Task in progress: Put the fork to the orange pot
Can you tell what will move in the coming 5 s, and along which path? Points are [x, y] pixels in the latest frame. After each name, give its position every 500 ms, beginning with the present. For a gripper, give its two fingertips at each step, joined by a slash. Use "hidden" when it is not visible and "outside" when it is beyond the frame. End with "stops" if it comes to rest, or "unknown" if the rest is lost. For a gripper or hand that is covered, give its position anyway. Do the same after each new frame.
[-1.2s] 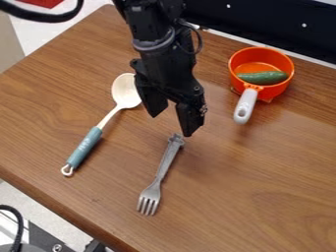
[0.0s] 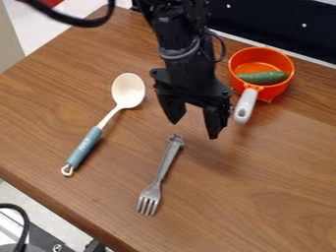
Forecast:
gray fork: [161, 176] [161, 176] [161, 176] [161, 176] [164, 166] [173, 140] [182, 114] [213, 74] [248, 47] [257, 58] [260, 61]
black robot gripper: [174, 123]/[213, 138] [158, 140]/[201, 152] [147, 152]/[192, 162] [143, 157]/[185, 168] [149, 147]/[180, 155] [163, 123]/[188, 128] [177, 98]/[195, 101] [202, 60]/[216, 59] [227, 36]/[239, 30] [234, 45]/[245, 39] [239, 48]/[251, 42]

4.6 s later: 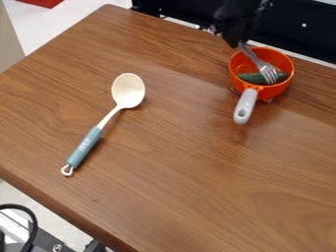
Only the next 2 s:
black robot gripper: [234, 47]/[246, 41] [240, 48]/[252, 42] [245, 52]/[256, 43] [236, 62]/[273, 52] [219, 64]/[263, 58]

